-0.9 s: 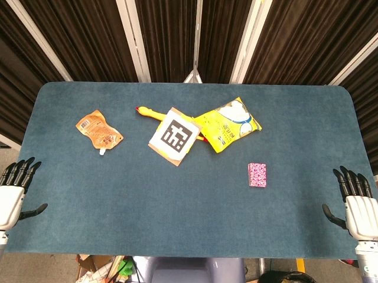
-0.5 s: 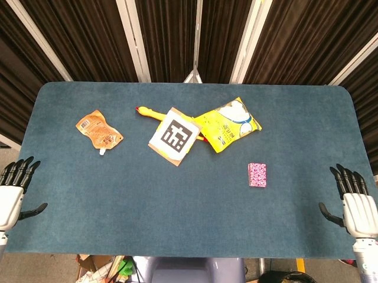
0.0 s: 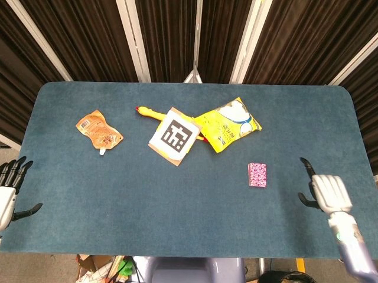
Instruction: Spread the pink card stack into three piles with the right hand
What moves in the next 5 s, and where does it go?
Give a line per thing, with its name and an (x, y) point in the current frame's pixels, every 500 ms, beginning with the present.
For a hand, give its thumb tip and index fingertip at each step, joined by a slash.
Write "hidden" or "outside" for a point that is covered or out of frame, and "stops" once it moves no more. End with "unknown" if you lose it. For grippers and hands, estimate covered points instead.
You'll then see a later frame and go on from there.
pink card pile: (258, 175) (258, 175) (258, 175) (258, 175) (258, 175) (258, 175) (258, 175) (257, 175) (261, 174) (275, 174) (284, 177)
left robot hand: (41, 204)/(32, 162) (42, 205)/(34, 163) (43, 205)/(35, 163) (44, 205)/(36, 163) (44, 205)/(37, 163) (45, 206)/(38, 163) (46, 207)/(39, 164) stops
right robot hand: (299, 193)/(301, 159) (275, 189)/(272, 156) (265, 190)/(261, 155) (259, 191)/(254, 155) (255, 190)/(253, 155) (256, 189)/(256, 155) (258, 188)/(258, 160) (258, 188)/(259, 162) (262, 188)/(264, 160) (276, 188)/(278, 159) (286, 191)/(290, 161)

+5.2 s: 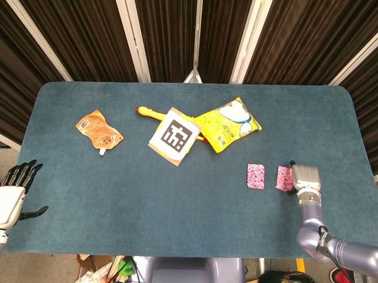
pink card pile: (256, 176) (256, 176) (256, 176) (256, 176) (256, 176) (256, 176) (254, 178) (250, 177) (234, 179) (224, 179) (223, 177)
right robot hand: (288, 192)/(292, 162) (284, 189)/(285, 160) (270, 192)/(270, 159) (259, 191)/(259, 158) (258, 192)/(258, 159) (258, 190)/(258, 163) (257, 191)/(258, 164) (252, 190)/(253, 162) (237, 193)/(237, 165) (230, 196)/(228, 164) (250, 192)/(247, 157)

